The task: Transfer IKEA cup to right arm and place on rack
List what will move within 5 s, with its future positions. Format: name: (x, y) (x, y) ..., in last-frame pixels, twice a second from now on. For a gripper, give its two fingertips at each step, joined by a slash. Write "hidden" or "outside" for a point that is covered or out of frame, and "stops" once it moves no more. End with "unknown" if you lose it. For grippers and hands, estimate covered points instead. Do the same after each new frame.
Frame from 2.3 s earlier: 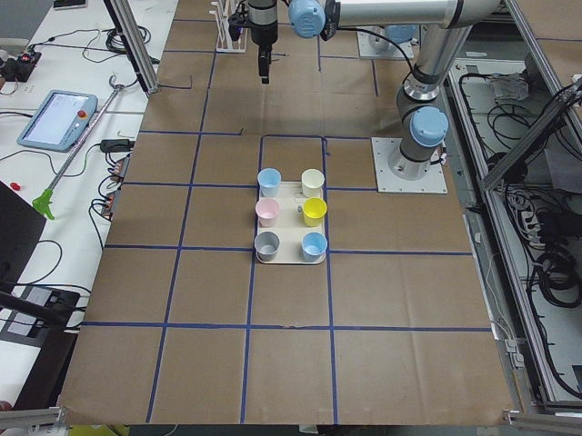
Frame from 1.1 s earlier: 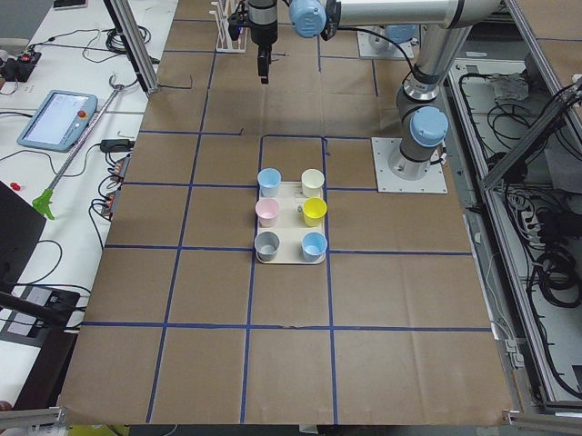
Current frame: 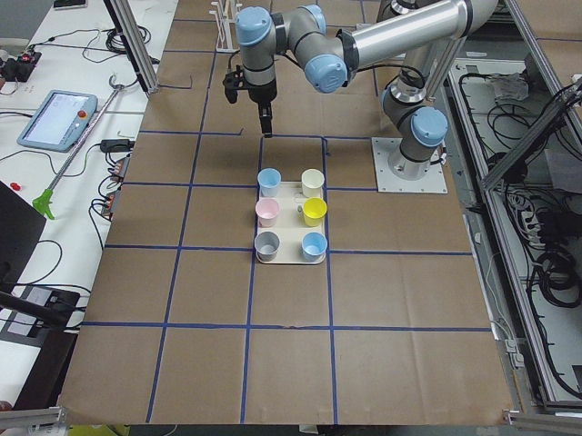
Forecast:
light blue cup: (269, 183) (269, 183) (269, 183) (269, 183) (269, 183) (269, 185) (266, 179) (266, 162) (258, 143) (235, 122) (233, 101)
robot's left gripper: (270, 140)/(268, 118) (273, 159)/(274, 137) (273, 172)/(276, 152) (272, 179)/(274, 159) (267, 183)/(271, 164) (268, 179)/(269, 171) (267, 172)/(267, 172) (270, 152)/(271, 152) (264, 136)/(264, 136) (238, 113)/(239, 112) (227, 81)/(227, 81)
robot's right gripper: outside outside outside outside outside outside (263, 2)/(270, 2) (265, 6)/(275, 13) outside/(275, 14) outside/(281, 17) outside/(280, 14)

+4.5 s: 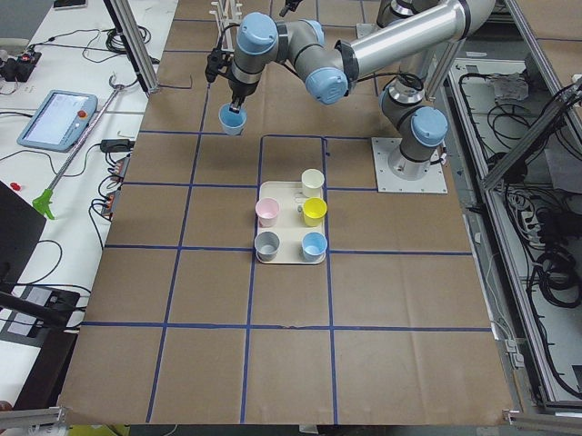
light blue cup: (233, 120) (233, 99) (233, 78) (236, 60) (248, 54) (261, 48) (263, 46) (265, 44) stops
robot's left gripper: (237, 110)/(237, 110) (227, 79)/(227, 79) (236, 60)/(237, 59) (248, 47)/(249, 46) (260, 42)/(261, 41) (270, 42)/(270, 41) (274, 40)/(274, 40) (274, 37)/(275, 37) stops
robot's right gripper: outside/(282, 17) outside/(280, 14) outside/(279, 18) (267, 5)/(278, 22) (266, 7)/(277, 25) (264, 10)/(276, 27) (262, 11)/(275, 28) (262, 14)/(276, 31) (266, 21)/(280, 37) (265, 26)/(280, 42) (264, 28)/(280, 44)

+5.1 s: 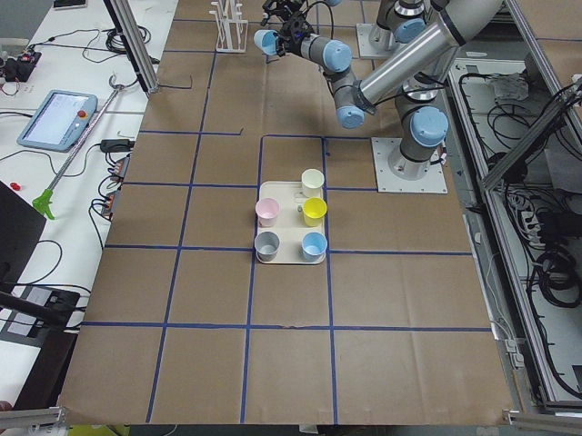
robot's left gripper: (276, 35)/(276, 34) (276, 34)/(276, 34) (276, 34)/(276, 33) (276, 34)/(276, 33) (276, 33)/(276, 33) (275, 32)/(276, 31) (269, 38)/(280, 24) (269, 40)/(285, 20) (267, 53)/(279, 30) (250, 75)/(255, 50) (253, 81)/(253, 58)
robot's right gripper: (263, 28)/(279, 44) (258, 30)/(274, 46) (255, 34)/(271, 49) (254, 35)/(270, 50) (256, 38)/(268, 50) (256, 38)/(268, 50) (256, 39)/(268, 50) (251, 33)/(263, 45) (240, 20)/(251, 32) outside/(234, 5) outside

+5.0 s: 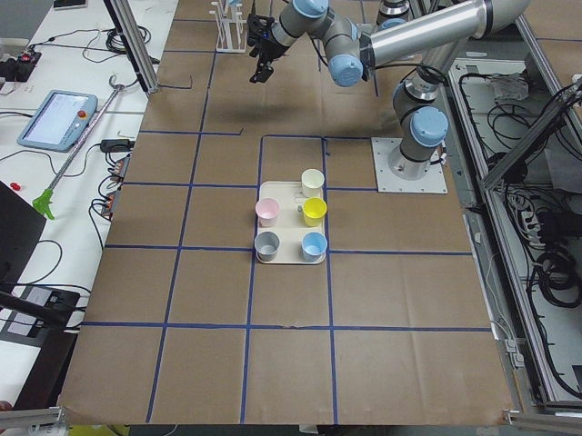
light blue cup: hidden hidden hidden hidden hidden (206, 4) (209, 7) (212, 12) (212, 16) (213, 20) (213, 21)
cream cup: (312, 183) (312, 183) (312, 183) (312, 183) (312, 183) (312, 183) (312, 183) (312, 184) (311, 184) (310, 185) (304, 173)
robot's left gripper: (252, 81)/(252, 58) (275, 79)/(273, 60) (286, 105)/(287, 86) (313, 151)/(314, 129) (318, 162)/(316, 140) (311, 171)/(310, 149) (312, 180)/(310, 159) (312, 182)/(311, 162) (312, 178)/(311, 168) (311, 173)/(311, 173) (308, 166)/(308, 165)
robot's right gripper: outside outside outside outside outside (202, 1)/outside (204, 6)/outside (207, 9)/(207, 1) (207, 4)/outside outside outside

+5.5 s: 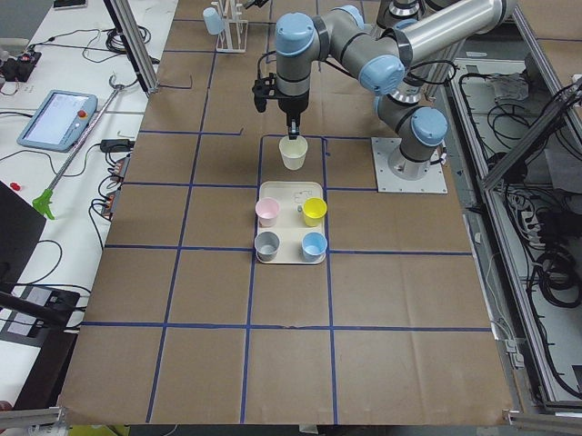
cream cup: (293, 153) (258, 127) (222, 102) (215, 82) (218, 64) (221, 52) (225, 47) (229, 42) (233, 38) stops
robot's left gripper: (295, 140)/(295, 140) (260, 120)/(261, 120) (225, 91)/(226, 90) (212, 79)/(212, 79) (219, 59)/(219, 59) (243, 46)/(243, 46) (243, 36)/(243, 36) (244, 35)/(244, 34) stops
robot's right gripper: outside/(244, 8) outside/(249, 10) outside/(250, 13) outside/(250, 13) outside/(250, 13) outside/(250, 13) outside/(250, 14) (240, 8)/(253, 26) (238, 13)/(251, 32) (231, 22)/(244, 40) (225, 27)/(239, 44)

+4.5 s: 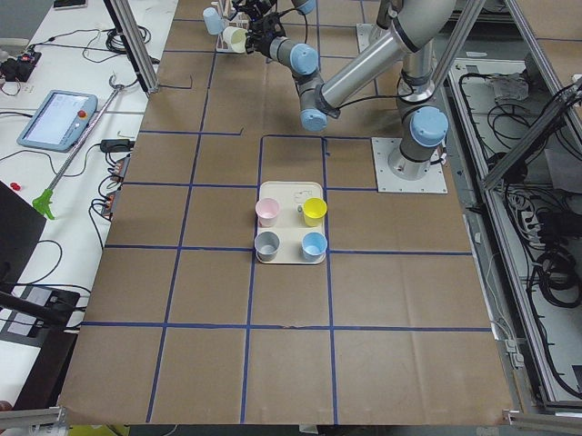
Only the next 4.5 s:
cream cup: (236, 39) (236, 39) (236, 39) (236, 39) (236, 39) (236, 38) (234, 33) (231, 28) hidden hidden
robot's left gripper: (248, 35)/(248, 35) (248, 35)/(248, 35) (248, 35)/(248, 35) (248, 35)/(248, 34) (248, 34)/(248, 34) (243, 36)/(250, 32) (238, 41)/(255, 29) (234, 54)/(253, 38) (225, 66)/(242, 48) (210, 91)/(220, 69)
robot's right gripper: (230, 22)/(244, 40) (225, 27)/(239, 45) (225, 31)/(239, 49) (225, 32)/(238, 49) (226, 36)/(236, 48) (226, 35)/(236, 48) (226, 34)/(236, 47) (222, 27)/(232, 41) outside/(219, 7) outside

